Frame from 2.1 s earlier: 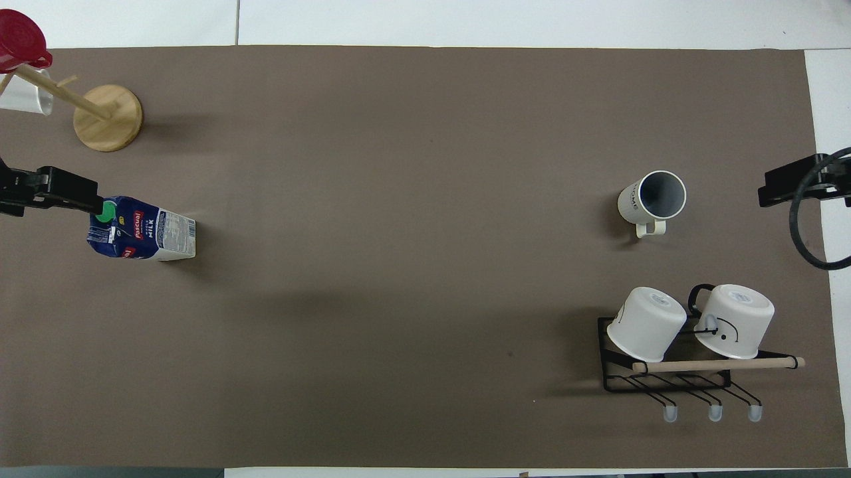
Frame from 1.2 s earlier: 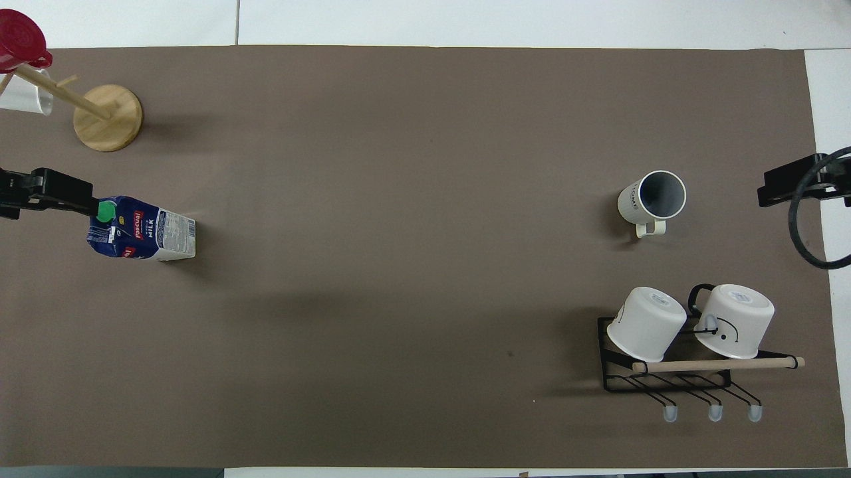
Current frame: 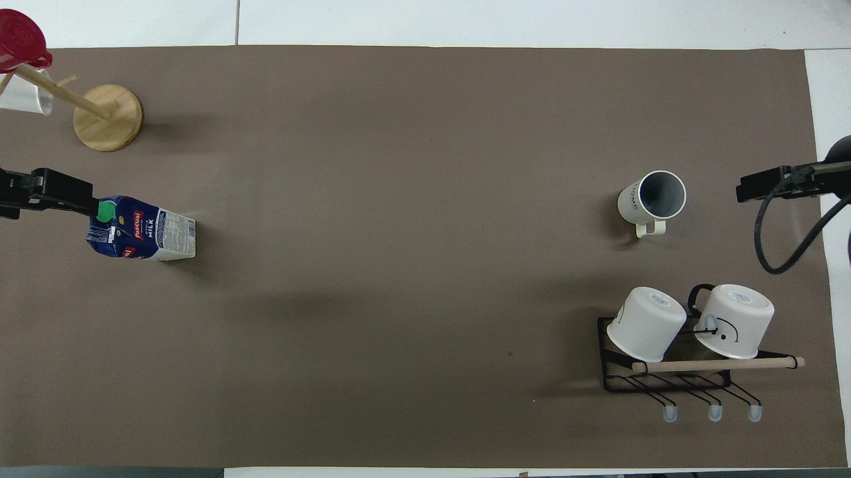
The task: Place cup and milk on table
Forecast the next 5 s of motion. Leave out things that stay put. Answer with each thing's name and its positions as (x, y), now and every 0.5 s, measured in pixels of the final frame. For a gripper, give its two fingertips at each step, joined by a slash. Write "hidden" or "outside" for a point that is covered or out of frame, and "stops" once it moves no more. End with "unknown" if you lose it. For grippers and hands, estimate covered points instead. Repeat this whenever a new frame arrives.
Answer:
white mug with dark interior: (652, 200) (652, 200) (652, 200) (652, 200) (643, 186) (553, 189) (489, 206) (481, 219) stops
blue milk carton with green cap: (141, 230) (141, 230) (141, 230) (141, 230) (141, 230) (141, 230) (141, 230) (134, 217) (140, 209) (212, 200) hidden
robot's left gripper: (88, 206)/(14, 210) (88, 206)/(14, 210) (88, 209)/(13, 213) (91, 205)/(19, 210) (117, 206)/(54, 213) (132, 212)/(74, 219) (136, 209)/(81, 218) (119, 202)/(95, 208) (107, 193)/(82, 199) (187, 183)/(161, 186) (333, 175)/(308, 180)
robot's right gripper: (813, 187)/(743, 193) (732, 169)/(679, 182) (706, 177)/(658, 189) (688, 184)/(661, 191) (674, 181)/(672, 181) (571, 173)/(569, 173) (507, 201)/(505, 202) (502, 209)/(500, 210) (519, 202)/(488, 209) (646, 161)/(583, 161) (791, 205)/(719, 198)

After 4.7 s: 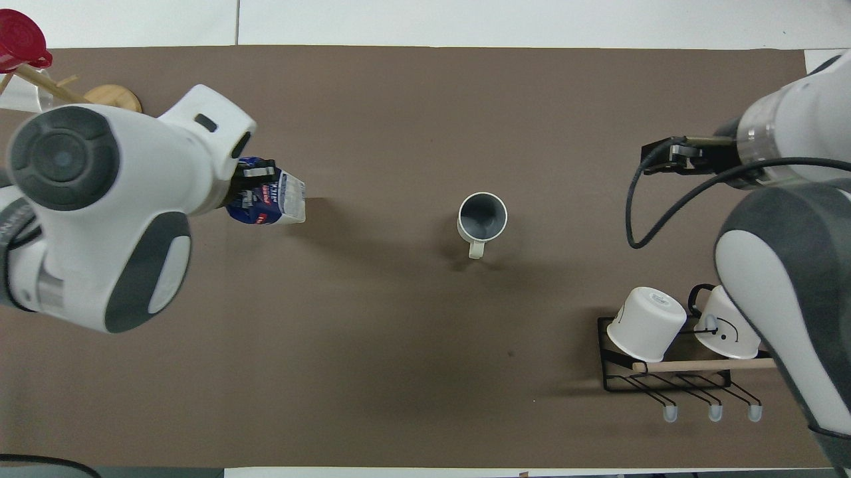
blue milk carton with green cap: (263, 194) hidden hidden hidden (418, 218) stops
robot's left gripper: (256, 177)/(230, 180) (369, 182)/(344, 187) (426, 208)/(402, 212) (431, 209)/(408, 214) (444, 202)/(397, 212) (400, 186)/(339, 201) (250, 173)/(187, 186) (120, 176)/(48, 185) (86, 186)/(12, 195) (92, 187)/(18, 196) (92, 189)/(18, 197)
robot's right gripper: (715, 172)/(647, 166) (837, 215)/(762, 206) outside/(805, 190) outside/(782, 186) (847, 192)/(764, 191) stops

